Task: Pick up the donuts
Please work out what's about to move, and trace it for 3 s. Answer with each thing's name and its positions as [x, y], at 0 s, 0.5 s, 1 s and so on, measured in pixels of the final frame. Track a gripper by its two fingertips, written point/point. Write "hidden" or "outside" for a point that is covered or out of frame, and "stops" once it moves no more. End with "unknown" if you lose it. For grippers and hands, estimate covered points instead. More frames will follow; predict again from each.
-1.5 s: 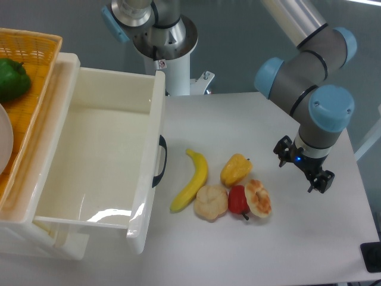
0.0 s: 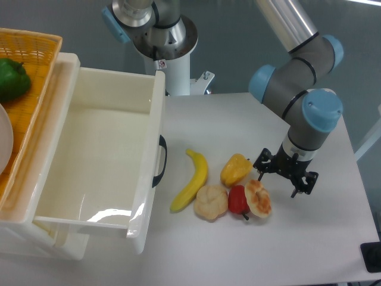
glazed ring donut: [258, 198] [258, 198] [258, 198] [261, 201] [278, 201] [310, 196] [329, 192]
gripper: [292, 194]/[262, 179] [281, 195]/[252, 180] [262, 194]/[241, 181] [255, 190]/[254, 189] [264, 191]/[264, 191] [305, 184]/[305, 184] [326, 178]/[326, 178]

